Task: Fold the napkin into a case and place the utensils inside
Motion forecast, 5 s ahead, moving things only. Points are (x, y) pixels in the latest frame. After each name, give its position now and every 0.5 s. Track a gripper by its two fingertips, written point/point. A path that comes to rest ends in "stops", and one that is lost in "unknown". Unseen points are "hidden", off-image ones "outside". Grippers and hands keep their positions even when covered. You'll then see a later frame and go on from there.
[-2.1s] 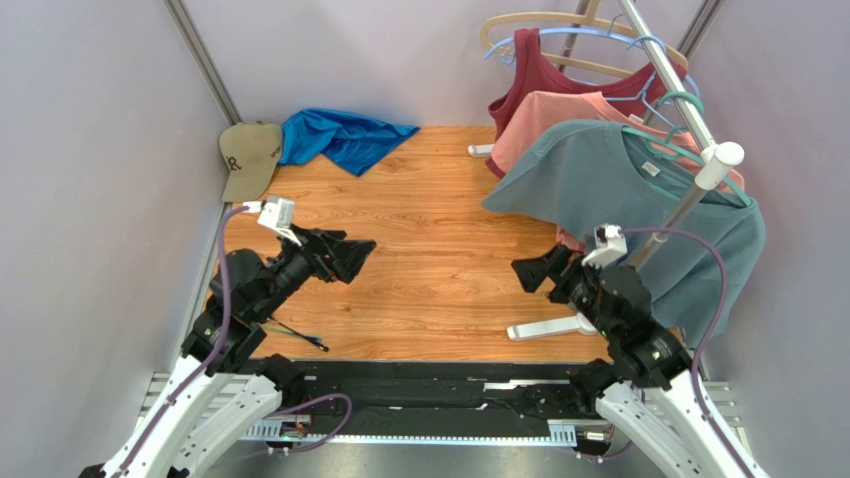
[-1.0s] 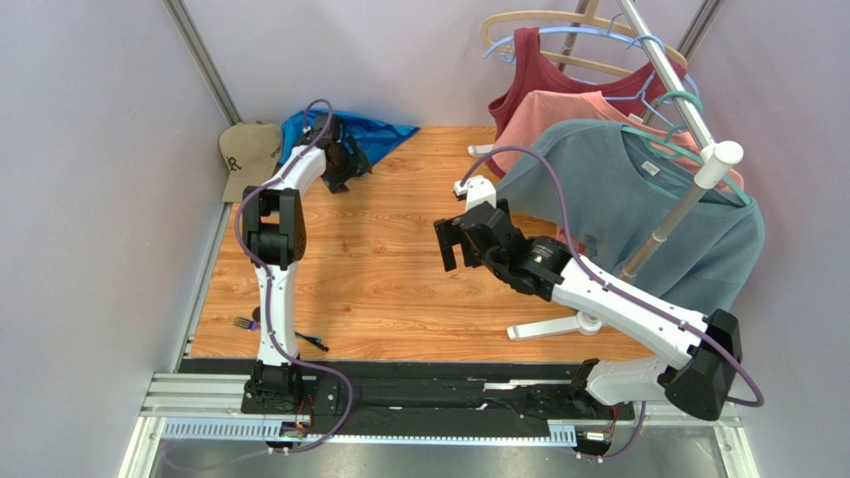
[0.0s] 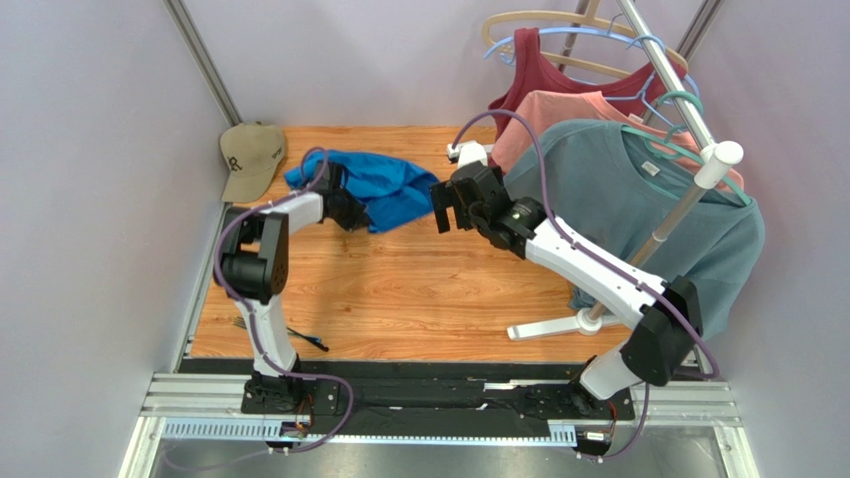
blue napkin: (372, 186) (406, 235) (409, 239) (412, 237) (341, 222) (319, 236) (387, 228) (402, 216) (395, 227) (380, 247) (382, 250)
robot's left gripper: (373, 222)/(373, 222) (339, 240)/(356, 222) (342, 254)/(357, 237) (351, 225)/(351, 225) (251, 151)/(251, 151) (300, 108)/(300, 108) (402, 151)/(427, 142) (362, 167)/(374, 164) (355, 250)/(364, 246) (343, 217)/(348, 214) (372, 229)/(373, 229)
robot's right gripper: (443, 216)/(483, 204) (446, 227)/(474, 217) (467, 257)/(495, 248) (478, 242)/(479, 242) (399, 267)/(400, 267) (410, 246)/(410, 246) (486, 259)/(497, 258) (443, 241)/(464, 236) (425, 236)/(446, 231) (397, 267)/(418, 259) (444, 173)/(455, 172)

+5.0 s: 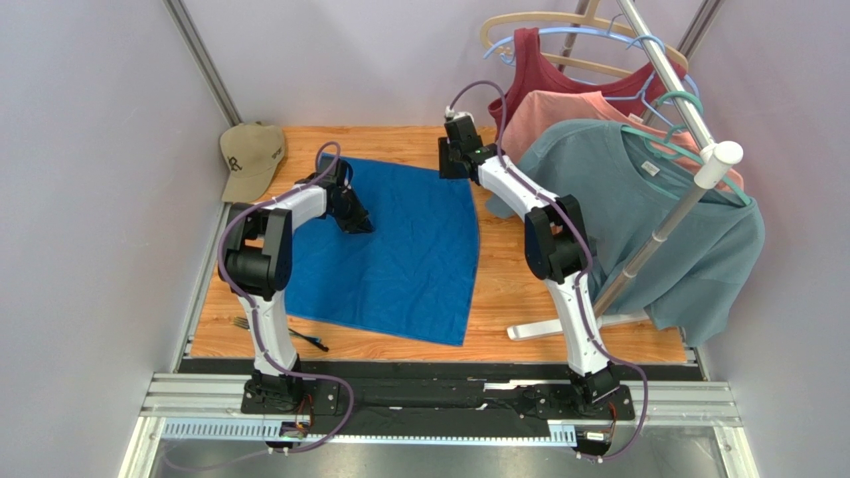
blue napkin: (382, 250) (383, 250) (384, 248) (386, 250) (385, 252) (384, 246) (368, 232) (374, 224) (388, 210) stops
robot's left gripper: (372, 229)/(373, 229) (371, 230)/(372, 230) (372, 230)/(373, 230) (372, 231)/(373, 230) (363, 216)/(375, 209) (347, 229)/(358, 223) (351, 236)/(363, 228) (390, 246)/(401, 240) (423, 214)/(432, 208) (360, 247)/(381, 235) (321, 292)/(339, 278)
robot's right gripper: (444, 173)/(455, 172) (437, 181)/(444, 180) (458, 182)/(467, 181) (482, 172)/(500, 170) (433, 228)/(451, 224) (413, 223)/(430, 218) (391, 195)/(409, 191) (435, 159)/(461, 158) (461, 203)/(488, 201) (480, 243)/(501, 242) (495, 239)/(512, 241)

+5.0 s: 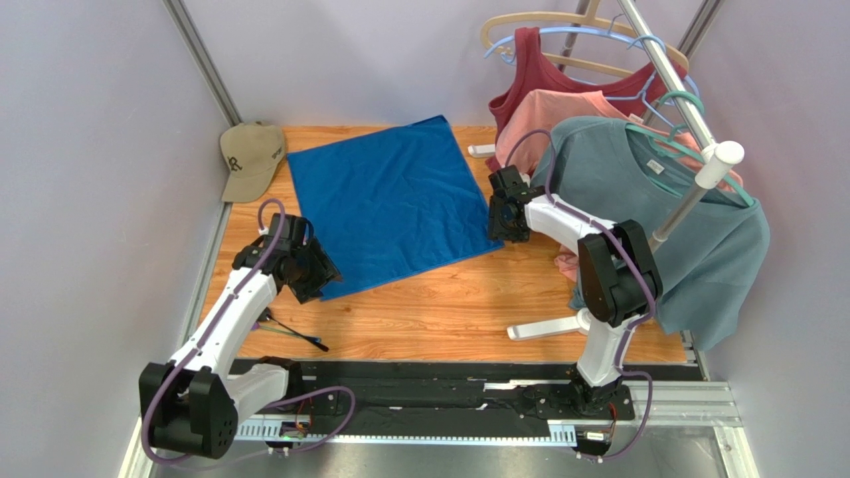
blue napkin: (390, 207) (390, 207) (390, 207) (390, 207) (390, 207) (390, 207) (391, 207) (392, 207) (396, 208) (398, 224) (388, 244)
teal t-shirt: (655, 218) (655, 218) (655, 218) (655, 218) (655, 218) (655, 218) (655, 218) (655, 220) (658, 228) (674, 254) (676, 259)
white clothes rack: (637, 173) (637, 173) (637, 173) (637, 173) (637, 173) (637, 173) (637, 173) (637, 173) (637, 173) (647, 175) (658, 180)
robot's left gripper: (322, 293)/(340, 279) (323, 291)/(339, 277) (323, 298)/(338, 285) (319, 292)/(331, 281) (318, 294)/(334, 281) (322, 299)/(339, 285) (323, 302)/(334, 292) (322, 305)/(331, 298) (324, 294)/(324, 294) (318, 286)/(318, 286) (310, 304)/(310, 304)
robot's right gripper: (495, 239)/(512, 241) (496, 243)/(506, 244) (498, 241)/(498, 241) (497, 240)/(507, 241) (500, 243)/(510, 244) (504, 240)/(504, 240) (500, 239)/(500, 239) (500, 242)/(500, 243) (502, 243)/(502, 243) (504, 259)/(504, 259) (483, 254)/(483, 254)

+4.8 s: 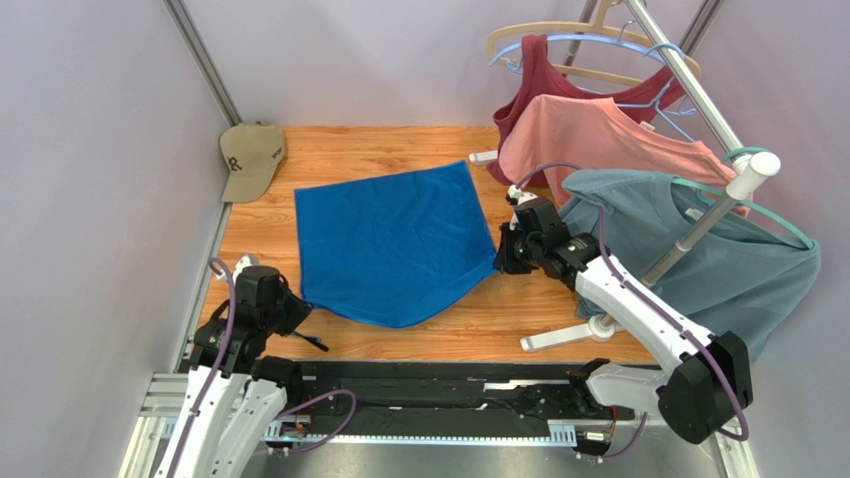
blue napkin: (390, 244) (383, 244) (359, 228) (309, 228) (353, 259) (369, 248) (392, 206) (382, 210) (381, 214) (386, 230) (389, 239)
teal t-shirt: (683, 263) (662, 252) (661, 257) (661, 258) (661, 258) (661, 256) stops
robot's left gripper: (310, 306)/(310, 306) (300, 292)/(300, 292) (248, 242)/(248, 242) (138, 199)/(138, 199) (191, 154)/(191, 154) (299, 149)/(299, 149) (315, 136)/(315, 136) (286, 143)/(286, 143) (289, 143)/(289, 143) (290, 201)/(290, 201) (295, 249)/(295, 249)
robot's right gripper: (496, 265)/(496, 265) (451, 255)/(451, 255) (436, 199)/(436, 199) (520, 152)/(520, 152) (503, 137)/(503, 137) (456, 145)/(456, 145) (472, 143)/(473, 143) (468, 140)/(468, 140) (463, 135)/(463, 135) (471, 182)/(471, 182) (482, 236)/(482, 236)

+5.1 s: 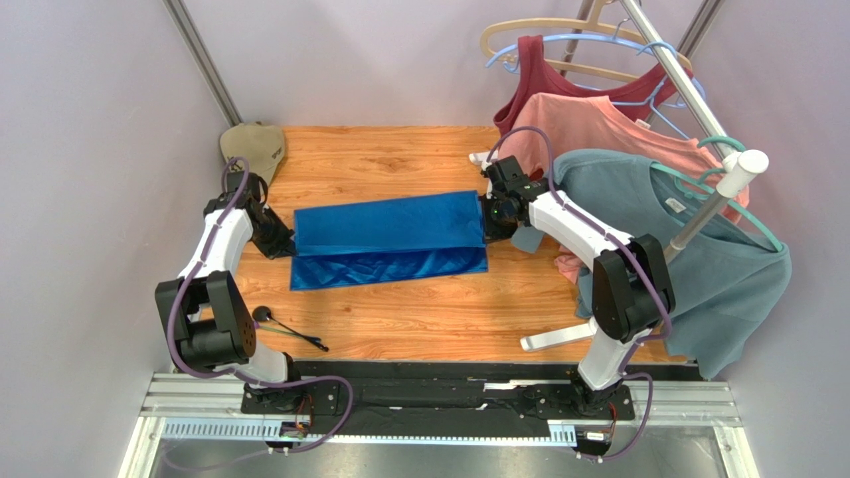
robot's left gripper: (295, 253)/(295, 253) (293, 264)/(293, 264) (294, 269)/(294, 269) (297, 278)/(297, 278) (297, 285)/(297, 285) (296, 286)/(296, 286) (275, 261)/(284, 254) (311, 274)/(312, 273) stops
robot's right gripper: (486, 241)/(486, 241) (481, 253)/(481, 253) (482, 263)/(482, 263) (484, 269)/(484, 269) (483, 270)/(483, 270) (482, 270)/(483, 270) (476, 259)/(500, 258) (481, 261)/(490, 260) (486, 273)/(494, 273) (490, 272)/(490, 272) (495, 268)/(502, 267)

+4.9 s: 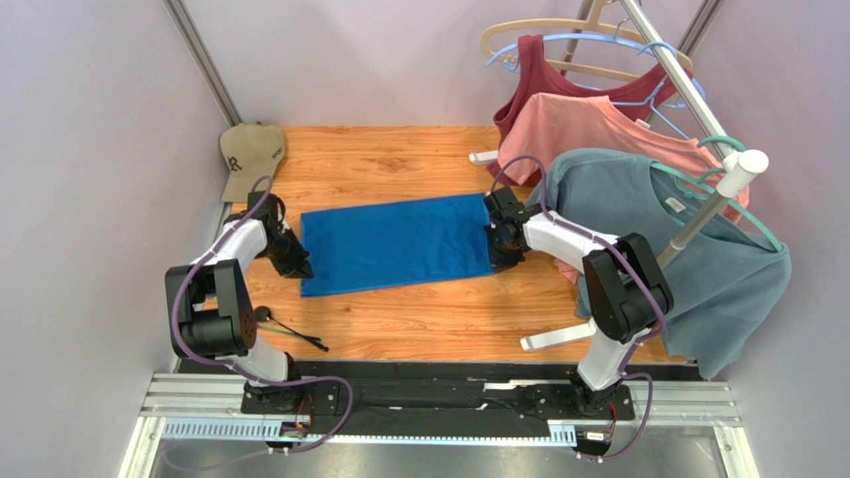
blue napkin: (397, 244) (398, 247) (397, 247) (398, 246) (401, 247) (399, 247) (406, 241) (387, 256) (375, 265) stops
robot's left gripper: (313, 275)/(313, 275) (330, 239)/(333, 235) (323, 221)/(324, 219) (311, 212)/(312, 205) (294, 194)/(299, 179) (364, 252)/(370, 243) (358, 250)/(365, 241) (365, 225)/(374, 215) (385, 209)/(391, 197) (387, 218)/(392, 206) (386, 220)/(389, 207)
robot's right gripper: (497, 269)/(497, 269) (429, 209)/(451, 208) (406, 235)/(420, 238) (413, 234)/(426, 238) (414, 232)/(433, 236) (402, 194)/(424, 198) (424, 198)/(445, 204) (417, 205)/(435, 214) (399, 206)/(416, 218) stops

